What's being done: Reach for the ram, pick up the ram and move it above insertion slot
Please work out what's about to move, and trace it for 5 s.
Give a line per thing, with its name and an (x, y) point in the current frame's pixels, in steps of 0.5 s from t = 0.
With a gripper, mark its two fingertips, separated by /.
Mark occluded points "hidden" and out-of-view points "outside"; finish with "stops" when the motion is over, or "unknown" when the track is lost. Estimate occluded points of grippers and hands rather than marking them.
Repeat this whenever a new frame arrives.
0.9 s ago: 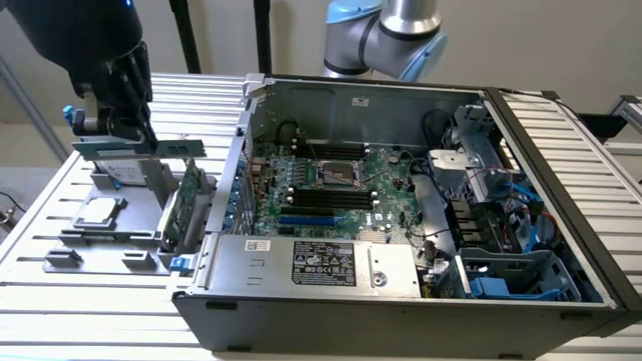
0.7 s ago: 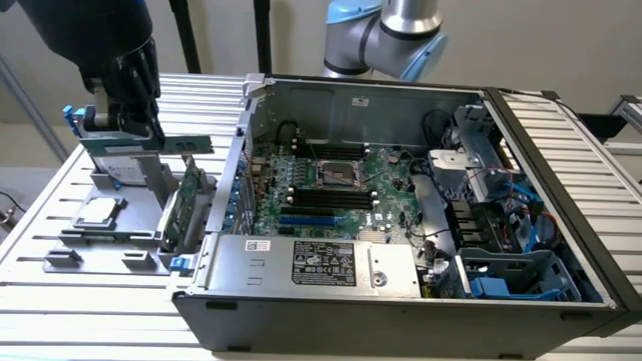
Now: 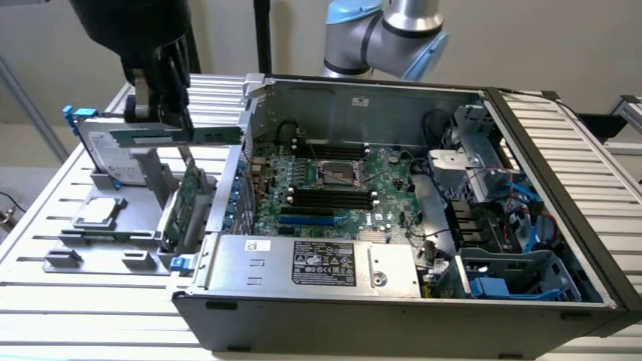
green RAM stick: (177, 137) (196, 135) (219, 134) (239, 134) (255, 133) (264, 128) (271, 123) (278, 119) (291, 118) (308, 118) (325, 119)
gripper: (189, 135)/(189, 138) (211, 132)/(211, 135) (232, 132)/(232, 135) (253, 133)/(253, 135) (270, 132)/(270, 135) (278, 127)/(279, 129) (285, 122)/(285, 124) (290, 117)/(291, 119) (301, 116)/(301, 118) (319, 117)/(319, 119) (336, 117)/(337, 119)

